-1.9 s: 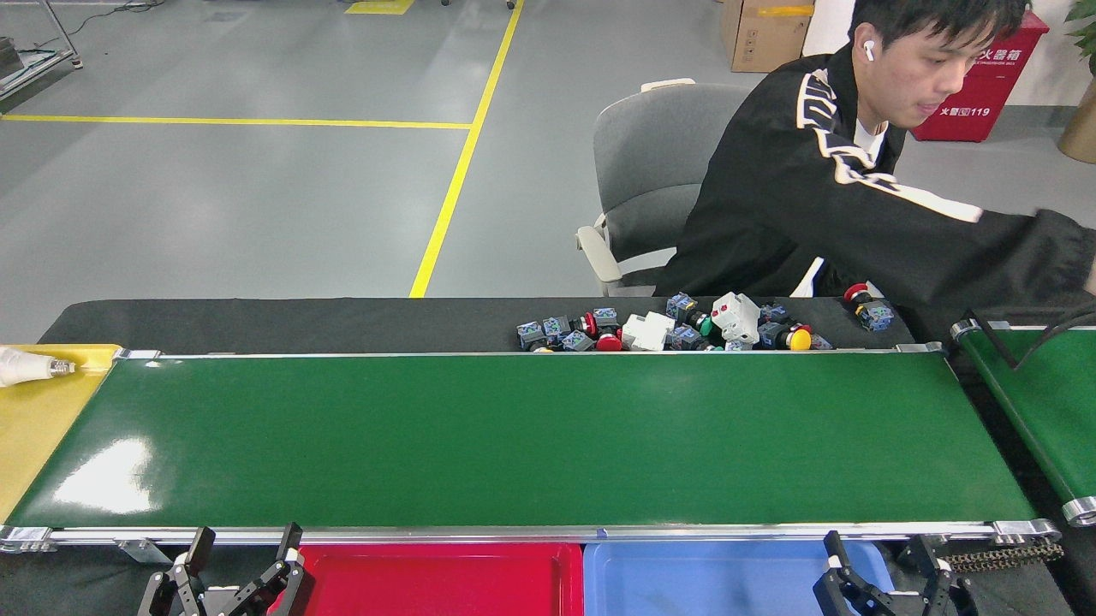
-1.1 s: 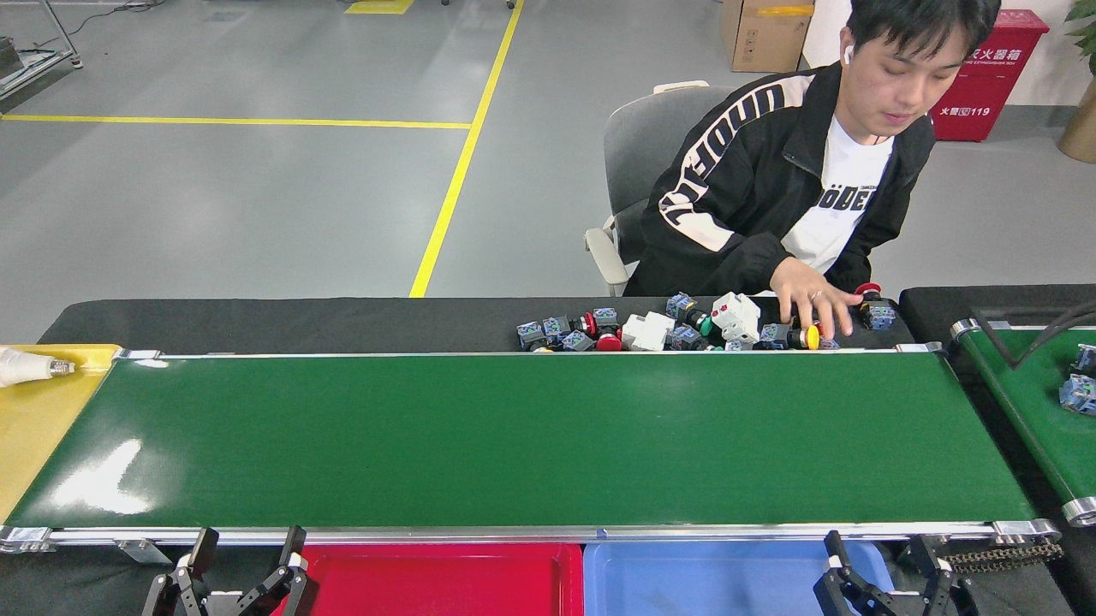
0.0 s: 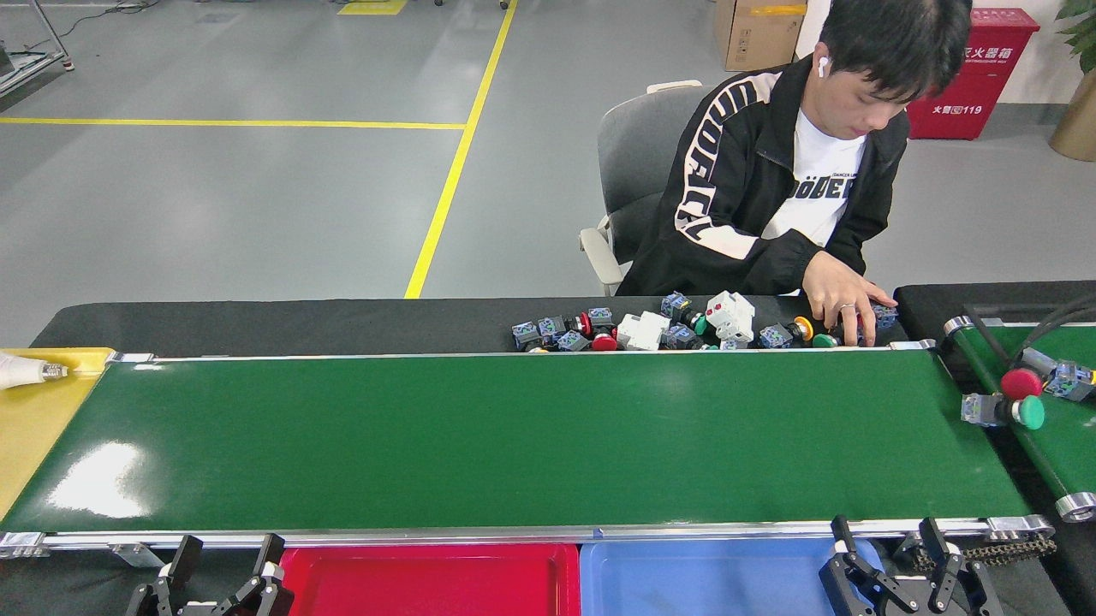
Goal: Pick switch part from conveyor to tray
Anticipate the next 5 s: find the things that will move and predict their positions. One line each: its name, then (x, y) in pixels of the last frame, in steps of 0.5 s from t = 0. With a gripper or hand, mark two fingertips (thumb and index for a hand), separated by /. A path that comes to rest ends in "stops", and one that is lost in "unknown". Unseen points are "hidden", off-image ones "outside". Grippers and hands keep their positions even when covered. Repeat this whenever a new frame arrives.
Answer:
green push-button switch: (1002, 411) (943, 450) (910, 453) (873, 453) (796, 418) (506, 581) hidden hidden hidden hidden hidden
red push-button switch: (1027, 375) (1001, 384) (952, 418) (919, 422) (874, 418) (840, 423) (803, 422) (759, 421) (732, 423) (697, 419) (652, 433)
red push-button switch: (1077, 383) (1070, 397) (1049, 402) (942, 391) (864, 385) (828, 387) (793, 388) (751, 388) (725, 388) (690, 390) (642, 390)
green push-button switch: (829, 341) (834, 335) (839, 334) hidden (1093, 407) (1078, 427) (1035, 431) (937, 438) (897, 438) (860, 441) (822, 443)
red push-button switch: (875, 311) hidden hidden hidden (1086, 378) (1074, 376) (1069, 387) (1051, 401) (990, 439) (901, 436) (863, 438)
red push-button switch: hidden hidden hidden (1087, 329) (1066, 358) (1045, 361) (1037, 371) (1010, 378) (944, 380) (914, 382) (879, 383)
green push-button switch: (685, 311) (685, 311) (688, 313) (690, 313) (685, 312) (690, 313) (690, 313) (690, 315) (710, 317) (707, 305) (1012, 334)
green push-button switch: (687, 339) (687, 339) (690, 339) (692, 339) (687, 339) (692, 339) (692, 339) hidden hidden (733, 327) (1074, 345)
green push-button switch: (728, 346) (728, 346) (733, 346) (733, 346) (728, 346) (733, 346) (733, 345) (736, 342) (750, 339) (776, 313) hidden
white circuit breaker: (729, 317) (730, 317) (733, 317) (736, 318) (730, 317) (736, 320) (767, 317) (767, 317) (786, 317) stops
yellow push-button switch: (786, 334) (786, 334) (789, 334) (791, 334) (786, 334) (791, 334) (810, 335) (807, 334) (817, 337) (824, 339) (826, 339)
person's right hand: (819, 317)/(851, 344) (819, 311)/(856, 344) (815, 313)/(856, 341) outside (865, 253)/(885, 260) (721, 326)/(744, 342) (755, 316)/(784, 325) (688, 331)/(709, 346) (708, 329)/(726, 349) (702, 308)/(721, 327) (1008, 334)/(1046, 347)
robot's left gripper: (202, 543)/(280, 542) (193, 554)/(279, 550) (195, 553)/(280, 551) (196, 551)/(281, 548) (194, 551)/(280, 547) (227, 551)/(307, 551) (230, 554)/(310, 553) stops
robot's right gripper: (923, 523)/(843, 521) (953, 522)/(869, 514) (956, 463)/(883, 453) (871, 447)/(864, 447) (792, 411)/(782, 412) (532, 555)/(476, 606) (643, 448)/(576, 473) (871, 514)/(792, 510) (792, 450)/(719, 448) (725, 410)/(660, 410) (658, 400)/(638, 401)

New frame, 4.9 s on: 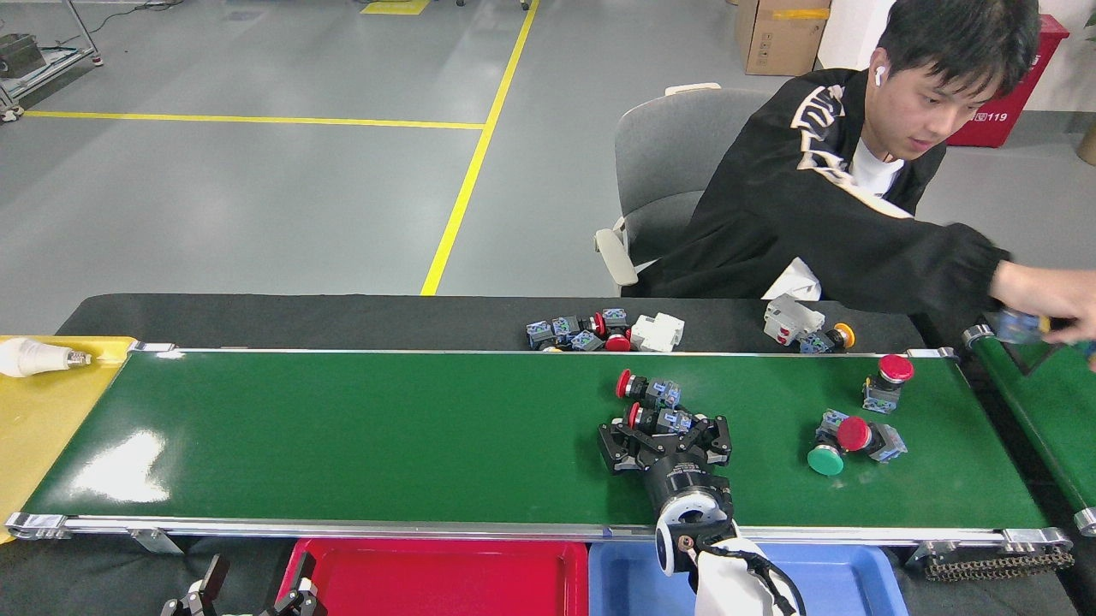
red push-button switch: (661, 421) (616, 483) (542, 569) hidden hidden hidden hidden hidden hidden hidden hidden
red push-button switch: (649, 390) (610, 391) (571, 392) (522, 393) (476, 394) (441, 393) (436, 385) (440, 415) (330, 576) (337, 593) (344, 605)
green push-button switch: (831, 443) (786, 441) (743, 439) (690, 436) (642, 434) (602, 434) (569, 435) (539, 433) (506, 438) (468, 439) (426, 441)
red push-button switch: (872, 438) (827, 437) (783, 434) (730, 431) (680, 428) (639, 428) (607, 418) (582, 404) (582, 449) (538, 531) (500, 598)
red push-button switch: (887, 383) (845, 381) (802, 379) (751, 375) (703, 372) (663, 372) (633, 374) (606, 375) (574, 378) (538, 379) (498, 381)
green push-button switch: (1024, 325) (959, 370) (897, 384) (839, 379) (790, 375) (752, 375) (724, 377) (697, 380) (669, 383) (632, 384) (593, 385)
green push-button switch: (1075, 337) (1070, 381) (1047, 395) (985, 390) (921, 374) (887, 366) (863, 371) (834, 376) (809, 381) (772, 382) (731, 382)
green push-button switch: hidden (1093, 378) (1080, 379) (1047, 375) (1002, 369) (906, 361) (843, 359) (818, 363) (793, 368) (758, 368) (719, 368)
white circuit breaker: (791, 320) (786, 319) (963, 312) (1087, 343) (1070, 367) (1036, 366) (1015, 373) (1003, 380) (947, 397) (908, 397) (866, 396)
white circuit breaker: (658, 332) (653, 332) (648, 332) (636, 331) (623, 329) (620, 329) (635, 329) (650, 329) (657, 330) (659, 330) (743, 322)
red push-button switch: (605, 322) (601, 322) (596, 322) (584, 322) (572, 321) (569, 320) (577, 317) (590, 305) (1064, 346) (1006, 375) (938, 398)
red push-button switch: (601, 342) (597, 342) (593, 342) (581, 341) (568, 341) (567, 340) (591, 331) (611, 311) hidden hidden (1046, 379)
red push-button switch: (570, 329) (567, 329) (562, 329) (550, 329) (538, 329) (536, 329) (560, 329) (579, 316) hidden hidden (1060, 416)
yellow push-button switch: (543, 339) (539, 339) (535, 339) (523, 340) (510, 341) (508, 341) (513, 341) stops
yellow push-button switch: (827, 339) (822, 338) (816, 336) (802, 332) (788, 328) (783, 327) (790, 329) (799, 332) stops
person's right hand: (1048, 337)/(1089, 349) (841, 318)/(865, 340) (935, 313)/(957, 337) (1002, 300)/(1022, 318) (743, 281)/(751, 300) (551, 304)/(558, 324) (533, 314)/(548, 337) (560, 310)/(570, 318) (1040, 340)/(1077, 342) (810, 339)/(838, 345) (701, 334)/(722, 342)
person's left hand: outside (843, 296)/(853, 301) (839, 295)/(849, 300) (824, 291)/(834, 296) (809, 286)/(819, 292) (803, 284)/(813, 291) (807, 287)/(818, 293) (816, 289)/(827, 294) stops
robot's left gripper: (231, 559)/(311, 559) (231, 561)/(311, 560) (298, 494)/(373, 504) (356, 432)/(422, 446) (409, 403)/(472, 421) (405, 389)/(466, 401) (441, 381)/(442, 381) (442, 419)/(444, 419) (325, 587)/(329, 589) (289, 603)/outside (174, 550)/(256, 546)
robot's right gripper: (663, 400)/(642, 401) (636, 415)/(615, 419) (526, 542)/(464, 598) (573, 498)/(509, 542) (822, 511)/(750, 518) (762, 461)/(690, 469) (665, 423)/(600, 436) (604, 413)/(580, 419) (606, 456)/(585, 466) (566, 545)/(512, 602) (710, 429)/(642, 445)

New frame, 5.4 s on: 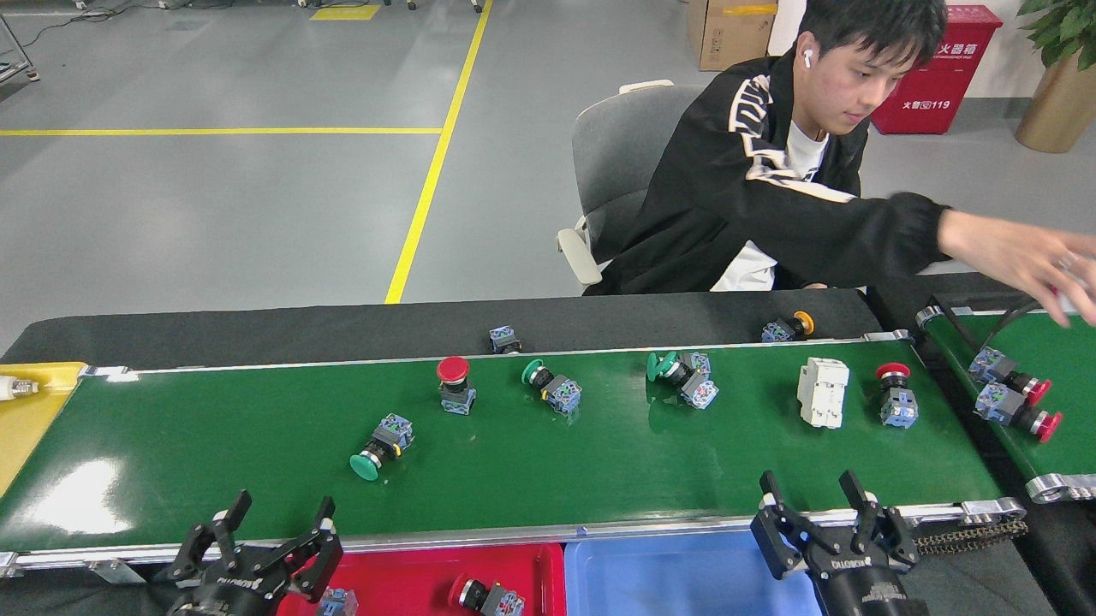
green push-button switch: (382, 445) (348, 443) (351, 428) (332, 520) (338, 576) (361, 567) (346, 575) (335, 579) (336, 577) (348, 571) (359, 567)
red push-button switch: (455, 383) (421, 385) (400, 382) (365, 383) (331, 383) (295, 383) (234, 395) (181, 404) (158, 401) (223, 469) (313, 573)
green push-button switch: (551, 387) (519, 387) (497, 385) (464, 387) (432, 387) (396, 388) (339, 395) (289, 403) (254, 404) (235, 397) (218, 391)
green push-button switch: (688, 382) (654, 380) (633, 382) (599, 385) (552, 476) (505, 561) (495, 577) (487, 578) (488, 576) (497, 574) (507, 572)
green push-button switch: (678, 366) (647, 366) (626, 368) (592, 359) (562, 356) (528, 356) (474, 359) (428, 363) (394, 364) (375, 362) (357, 360)
white circuit breaker: (824, 392) (788, 392) (764, 397) (731, 399) (698, 400) (660, 402) (603, 400) (553, 402) (516, 405) (492, 405) (469, 404)
white circuit breaker: (1079, 287) (1059, 370) (1043, 385) (1019, 388) (980, 404) (941, 405) (880, 395) (831, 391) (795, 393) (775, 400) (756, 406)
red push-button switch: (896, 394) (863, 395) (840, 402) (808, 404) (776, 406) (739, 409) (681, 404) (633, 405) (597, 406) (574, 408) (552, 409)
red push-button switch: (1009, 375) (958, 414) (927, 429) (890, 435) (859, 438) (821, 440) (760, 431) (712, 431) (674, 432) (652, 420) (637, 397)
red push-button switch: (1017, 411) (952, 458) (925, 469) (889, 471) (855, 476) (816, 477) (755, 469) (705, 467) (664, 467) (644, 452) (634, 429)
yellow push-button switch: (505, 342) (507, 342) (697, 297) (843, 300) (1065, 401) (1043, 410) (926, 405) (881, 395) (847, 402) (825, 410) (803, 418)
yellow push-button switch: (788, 329) (788, 329) (803, 332) (823, 308) (1087, 387) (1064, 383) (1008, 375) (947, 392) (898, 411) (878, 421) (858, 431)
person's right hand: (1062, 322)/(1093, 320) (763, 273)/(800, 286) (705, 287)/(703, 309) (816, 313)/(843, 318) (1062, 380)/(1086, 406) outside outside outside outside outside (742, 235)/(757, 250)
person's left hand: (800, 287)/(810, 293) (801, 287)/(812, 293) (818, 292)/(828, 298) outside (825, 293)/(836, 298) (825, 293)/(836, 298) (795, 286)/(803, 291) (773, 281)/(781, 288) (772, 283)/(781, 288) (786, 287)/(795, 293) (794, 291)/(805, 297)
robot's left gripper: (260, 493)/(336, 500) (313, 435)/(376, 440) (362, 413)/(364, 413) (345, 503)/(348, 504) (297, 562)/(366, 589) (171, 545)/(252, 536) (184, 438)/(257, 425) (165, 402)/(225, 391) (182, 397)/(182, 397) (215, 443)/(220, 443) (378, 556)/(417, 594)
robot's right gripper: (847, 484)/(773, 484) (728, 415)/(658, 421) (655, 387)/(603, 396) (609, 379)/(598, 382) (573, 477)/(536, 499) (560, 489)/(495, 534) (762, 437)/(689, 448) (775, 493)/(698, 502) (717, 463)/(645, 468) (692, 428)/(624, 434) (650, 420)/(635, 422)

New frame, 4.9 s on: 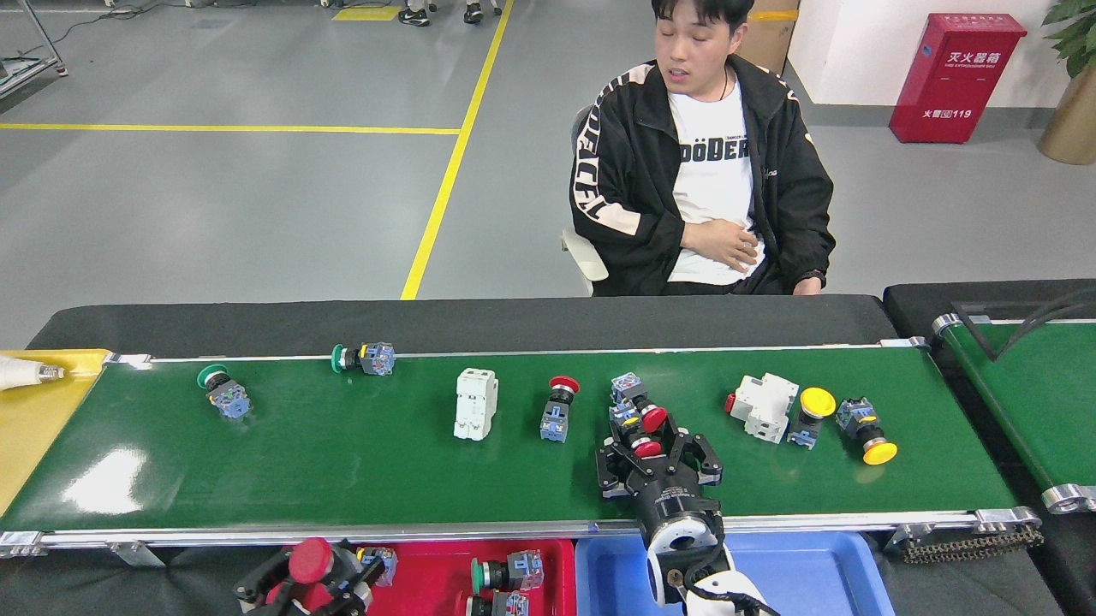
green push-button switch: (224, 390) (191, 394) (157, 395) (118, 397) (73, 405) (29, 416) (3, 424) (7, 423) stops
green push-button switch: (363, 359) (330, 361) (299, 363) (262, 364) (220, 369) (178, 373) (151, 371) (124, 369) (93, 365) (67, 376) (57, 385)
white circuit breaker: (476, 404) (439, 406) (405, 407) (366, 409) (322, 413) (281, 416) (260, 413) (258, 489) (342, 521) (385, 508) (494, 526)
white circuit breaker: (762, 406) (729, 407) (698, 411) (659, 411) (616, 411) (573, 411) (541, 412) (508, 412) (475, 416) (441, 416) (397, 420)
red push-button switch: (558, 409) (525, 411) (491, 412) (450, 414) (408, 418) (364, 421) (330, 421) (299, 421) (264, 418) (231, 418) (185, 425)
red push-button switch: (639, 402) (629, 378) (600, 381) (563, 382) (522, 384) (480, 385) (449, 387) (417, 387) (386, 387) (353, 387) (309, 391)
red push-button switch: (635, 431) (629, 424) (568, 536) (522, 592) hidden hidden hidden hidden hidden hidden hidden
yellow push-button switch: (810, 418) (773, 419) (742, 423) (700, 423) (655, 422) (610, 421) (574, 423) (540, 424) (506, 426) (470, 428) (425, 430)
yellow push-button switch: (865, 431) (831, 431) (799, 435) (760, 435) (715, 433) (672, 433) (639, 435) (622, 434) (576, 532) hidden hidden
person's right hand: (743, 229)/(759, 245) (736, 259)/(750, 274) (713, 275)/(728, 287) (712, 275)/(729, 289) (701, 276)/(717, 289) (696, 274)/(713, 288) (699, 275)/(716, 289) (706, 275)/(723, 289) (712, 275)/(729, 289) (711, 277)/(727, 291) (701, 276)/(717, 290)
person's left hand: (795, 291)/(805, 298) (793, 289)/(803, 296) (781, 291)/(790, 298) (762, 293)/(771, 298) (750, 290)/(759, 295) (738, 288)/(747, 293) (738, 289)/(747, 294) (742, 291)/(750, 296) (750, 293)/(758, 298) (752, 293)/(759, 298) (740, 291)/(746, 296)
robot's left gripper: (363, 549)/(376, 559) (372, 557)/(431, 606) (140, 579)/(221, 575) (214, 518)/(291, 518) (279, 435)/(350, 436) (255, 410)/(283, 408) (263, 400)/(263, 400) (261, 490)/(262, 491) (343, 514)/(344, 514) (377, 509)/(379, 509) (502, 481)/(505, 483)
robot's right gripper: (653, 421)/(636, 423) (634, 414)/(621, 417) (585, 521)/(540, 551) (572, 492)/(506, 539) (819, 474)/(740, 478) (781, 469)/(705, 473) (676, 424)/(610, 431) (626, 427)/(618, 428) (584, 515)/(565, 527) (547, 566)/outside (930, 445)/(849, 441)

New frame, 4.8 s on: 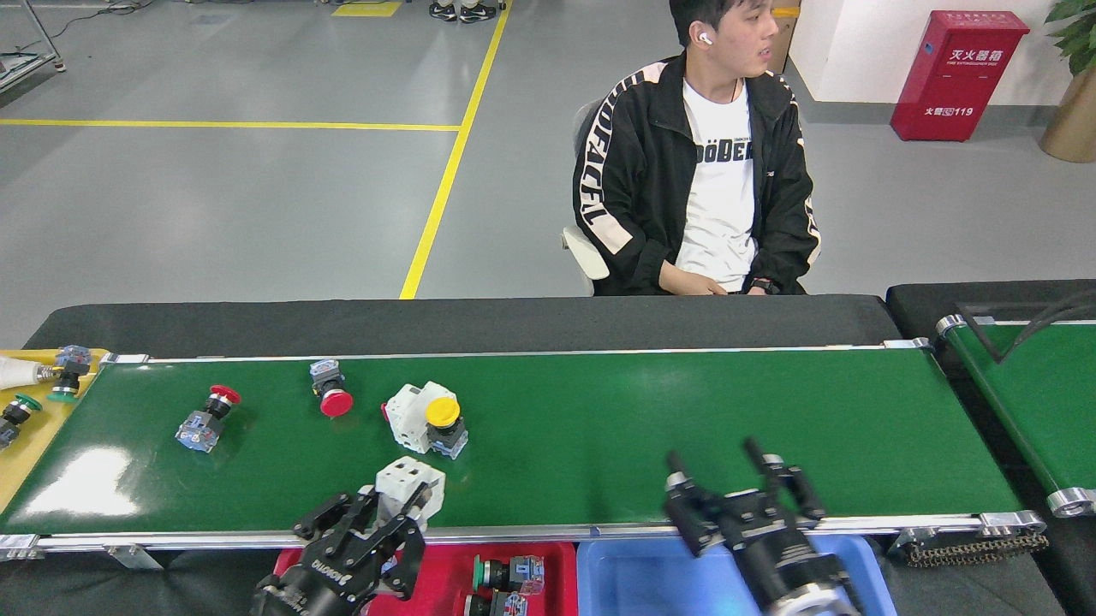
red push-button switch: hidden (334, 611) (334, 611) (339, 609) (339, 609) (337, 610) (336, 611) (338, 610) hidden (305, 611) (306, 610)
green push-button switch: (68, 373) (36, 406) (36, 406) (50, 397) (49, 397) (42, 401) (38, 403) (43, 399) (47, 394) (51, 392) (54, 389)
white circuit breaker: (409, 491) (641, 586) (642, 604) (647, 606) (647, 606) (645, 605) (644, 604) (645, 605) stops
white circuit breaker: (418, 416) (360, 426) (323, 428) (298, 424) (256, 426) (219, 424) (193, 421) (169, 419) (135, 419) (100, 418) (70, 417)
red push-button switch: (207, 419) (144, 435) (105, 438) (82, 431) (40, 435) (12, 444) hidden hidden hidden (3, 428) (3, 427)
red push-button switch: (331, 387) (271, 399) (236, 402) (211, 397) (170, 400) (130, 403) (91, 406) (57, 406) (34, 424) (27, 435) (28, 434)
yellow push-button switch: (445, 428) (388, 435) (347, 438) (318, 436) (273, 438) (231, 442) (214, 441) (250, 497) (338, 558) (377, 597) (373, 612)
person's right hand: (709, 277)/(726, 291) (687, 274)/(702, 287) (687, 274)/(702, 287) (699, 275)/(714, 289) (695, 275)/(711, 289) (690, 275)/(706, 289) (688, 275)/(704, 289) (692, 275)/(707, 289) (737, 270)/(749, 285) (738, 261)/(754, 274) (563, 227)/(576, 236)
person's left hand: (748, 293)/(755, 298) (724, 287)/(731, 293) (724, 287)/(731, 293) (735, 289)/(742, 294) (733, 289)/(740, 294) (729, 289)/(736, 294) (727, 289)/(734, 294) (728, 289)/(735, 294) outside outside outside
robot's left gripper: (421, 480)/(423, 481) (635, 554)/outside (443, 478)/(506, 513) (136, 561)/(218, 555) (179, 512)/(257, 503) (207, 449)/(278, 440) (230, 446)/(233, 446) (249, 490)/(253, 490) (392, 560)/(449, 607) (320, 550)/(382, 585) (182, 590)/(262, 590)
robot's right gripper: (777, 439)/(706, 449) (993, 447)/(908, 437) (988, 456)/(903, 447) (909, 458)/(830, 453) (863, 479)/(783, 474) (859, 483)/(779, 480) (852, 483)/(772, 481) (843, 483)/(764, 482) (844, 488)/(765, 486) stops

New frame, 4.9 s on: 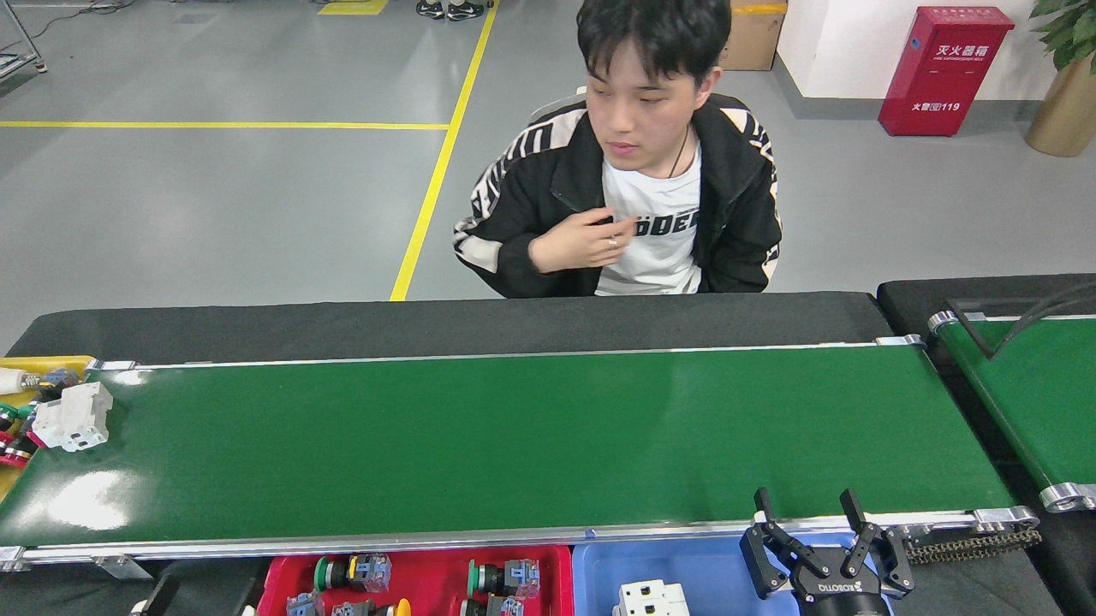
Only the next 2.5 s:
red push-button switch: (305, 611) (313, 605) (326, 600) stops
green push-button switch: (353, 572) (364, 566) (378, 559) stops
red push-button switch: (491, 611) (501, 609) (513, 608) stops
green push-button switch: (3, 424) (9, 412) hidden hidden (176, 307) (702, 311)
green push-button switch: (502, 577) (513, 575) (526, 574) stops
green push-button switch: (53, 390) (66, 376) hidden hidden (98, 365) (91, 368)
white circuit breaker: (651, 607) (661, 609) (672, 611) stops
white circuit breaker: (72, 418) (58, 409) (41, 421) (48, 420) (42, 435) (38, 438)
red push-button switch: (3, 428) (3, 422) hidden hidden (168, 281) (704, 291)
red push-button switch: (27, 435) (30, 430) (10, 434) (11, 429) (4, 427) (2, 429)
yellow push-button switch: (372, 613) (383, 610) (395, 605) stops
person's right hand: (611, 212)/(635, 221) (185, 343)/(116, 354) (48, 386)/(3, 400) (35, 387)/(2, 398) (182, 302)/(149, 291) (707, 320)/(735, 320)
robot's left gripper: (179, 587)/(259, 590) (238, 569)/(316, 570) (261, 548)/(338, 549) (273, 538)/(349, 538) (252, 536)/(327, 531) (238, 528)/(314, 524)
robot's right gripper: (846, 493)/(766, 492) (848, 493)/(768, 492) (863, 511)/(782, 506) (877, 507)/(797, 507) (905, 530)/(824, 527) (937, 537)/(851, 532)

